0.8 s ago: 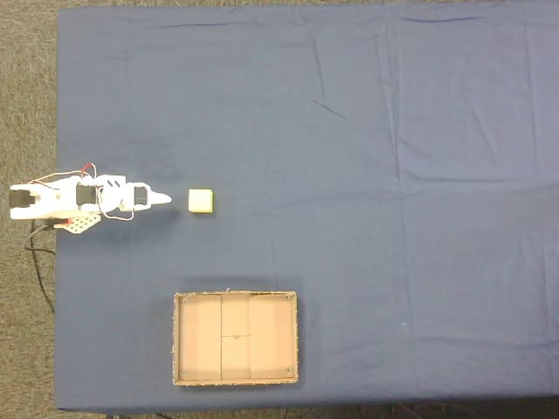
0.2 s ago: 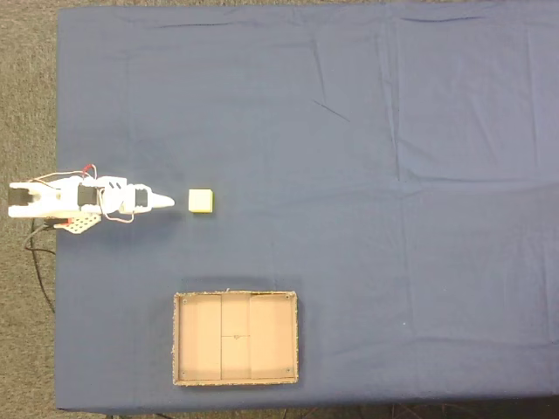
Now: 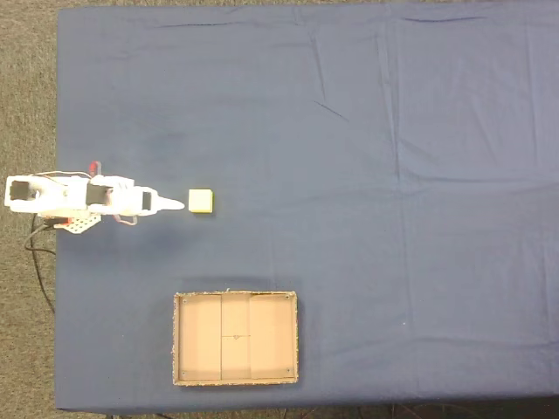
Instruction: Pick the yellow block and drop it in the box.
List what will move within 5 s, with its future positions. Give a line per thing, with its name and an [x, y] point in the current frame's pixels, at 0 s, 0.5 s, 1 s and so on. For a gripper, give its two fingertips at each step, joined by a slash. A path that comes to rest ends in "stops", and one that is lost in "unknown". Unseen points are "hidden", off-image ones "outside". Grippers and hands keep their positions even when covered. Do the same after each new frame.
yellow block: [201, 201] [201, 201] [203, 201] [202, 234] [202, 293] [216, 313] [229, 333] [235, 341] stops
gripper: [164, 208]/[180, 206] [189, 205]/[210, 201] [191, 202]/[209, 199] [200, 210]/[214, 206] [197, 336]/[208, 339] [216, 327]/[235, 332] [172, 217]/[179, 215] [170, 199]/[170, 199] stops

